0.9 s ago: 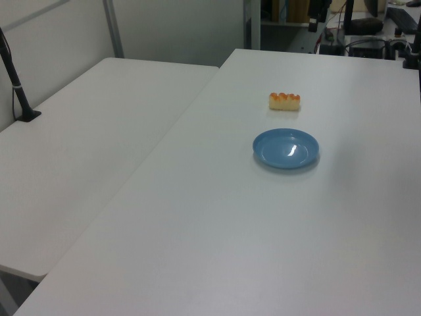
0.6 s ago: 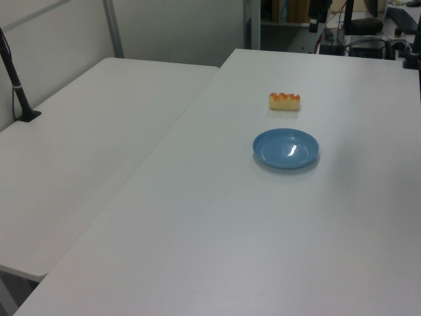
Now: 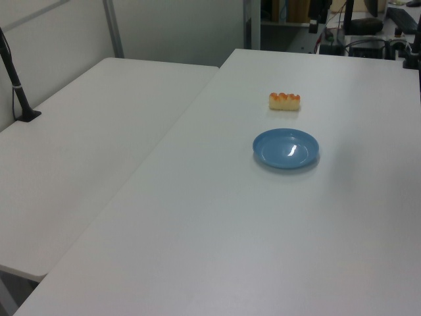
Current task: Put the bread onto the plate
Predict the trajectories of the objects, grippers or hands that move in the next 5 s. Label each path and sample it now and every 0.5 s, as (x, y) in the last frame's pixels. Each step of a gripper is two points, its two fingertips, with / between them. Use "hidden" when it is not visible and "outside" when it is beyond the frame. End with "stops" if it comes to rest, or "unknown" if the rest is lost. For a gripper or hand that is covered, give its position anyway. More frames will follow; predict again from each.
bread loaf: (284, 101) (284, 101) (284, 101) (284, 101) (284, 101) (285, 101) (287, 94) (291, 91) (294, 112) (287, 135) (282, 147)
gripper: (322, 24)/(313, 33) (329, 22)/(324, 32) (318, 37)/(313, 48) (302, 64)/(296, 76) (290, 84)/(282, 96) (291, 94)/(286, 103) (288, 96)/(286, 99) (295, 84)/(294, 86) (300, 110)/(298, 112) (291, 135)/(289, 138) (287, 142)/(283, 148)

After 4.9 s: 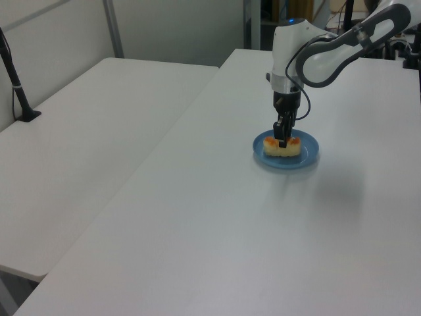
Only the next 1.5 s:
gripper: (286, 142)/(283, 147) (290, 131)/(280, 145) (313, 65)/(300, 77) (340, 22)/(323, 32)

